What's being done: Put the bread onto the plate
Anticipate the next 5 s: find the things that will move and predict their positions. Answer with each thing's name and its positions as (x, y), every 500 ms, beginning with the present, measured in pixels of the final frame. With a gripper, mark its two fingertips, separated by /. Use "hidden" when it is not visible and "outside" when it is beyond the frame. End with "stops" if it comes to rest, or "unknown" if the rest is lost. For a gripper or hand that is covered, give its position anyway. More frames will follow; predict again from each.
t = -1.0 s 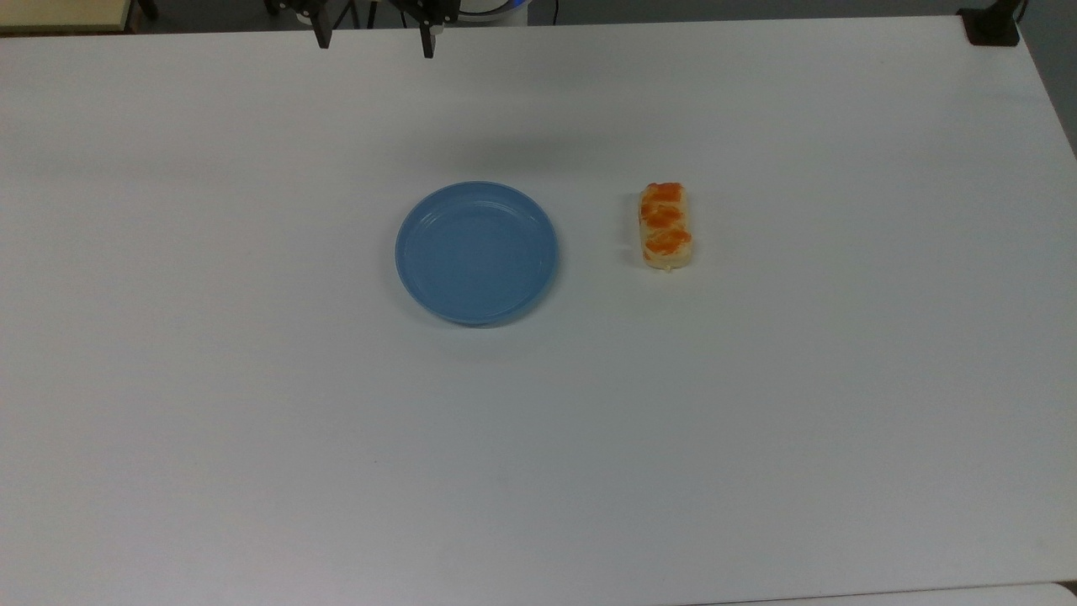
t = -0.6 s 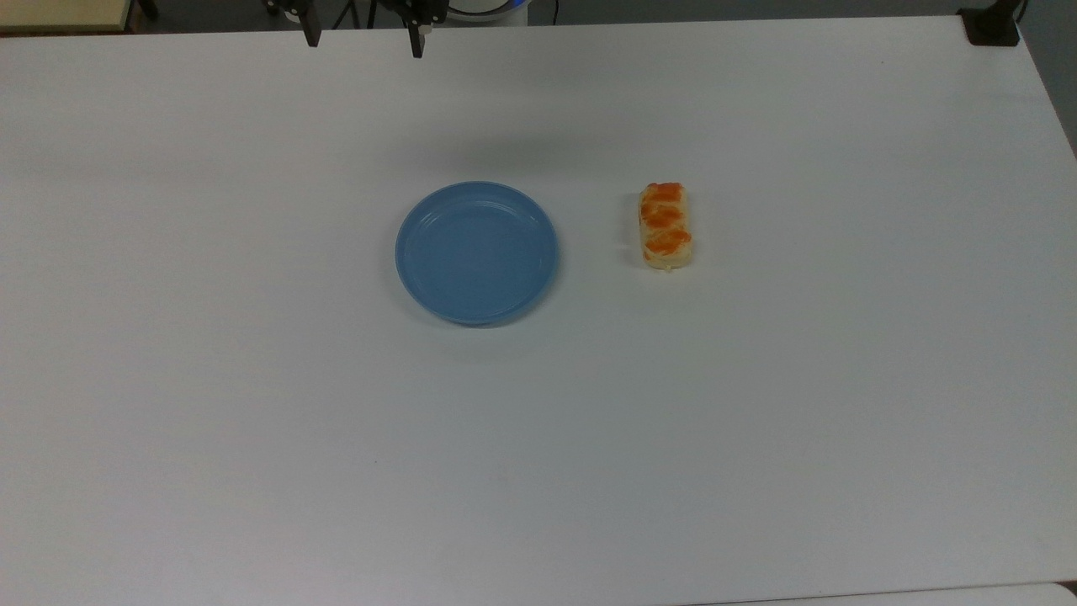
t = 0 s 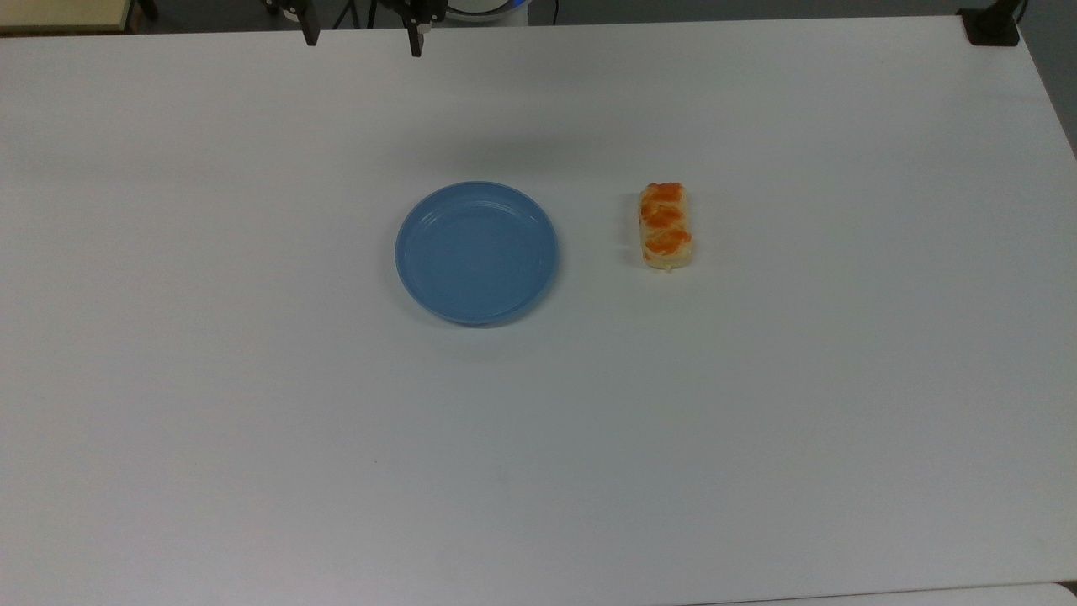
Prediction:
golden bread roll: (665, 226) (665, 226) (665, 226) (665, 226) (665, 226) (665, 226) (662, 225) (650, 224) (541, 212) (478, 231) (475, 258)
gripper: (319, 36)/(413, 47) (343, 48)/(437, 56) (439, 106)/(527, 104) (544, 141)/(624, 141) (619, 186)/(691, 193) (646, 209)/(715, 219) (638, 219)/(702, 228) (650, 227)/(683, 231) (515, 196)/(554, 198) (451, 220)/(488, 224) (458, 252)/(492, 255)

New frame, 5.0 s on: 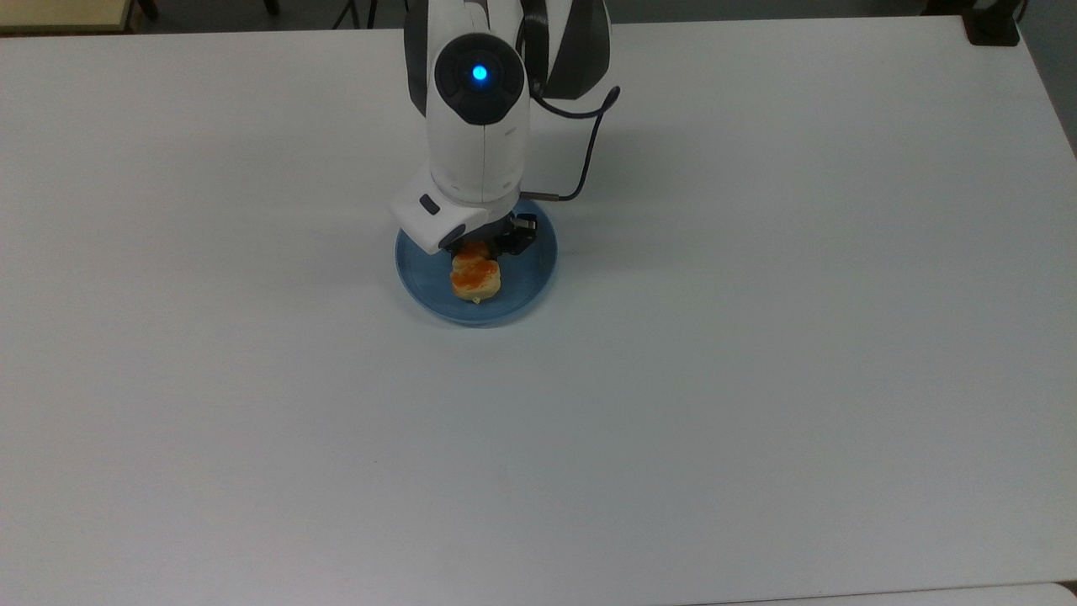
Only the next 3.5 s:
gripper: (458, 251)/(492, 254) (445, 253)/(507, 259) (389, 150)/(471, 166) (307, 31)/(394, 57) outside/(339, 18) (260, 12)/(355, 16) (281, 16)/(376, 20) (281, 17)/(376, 20)

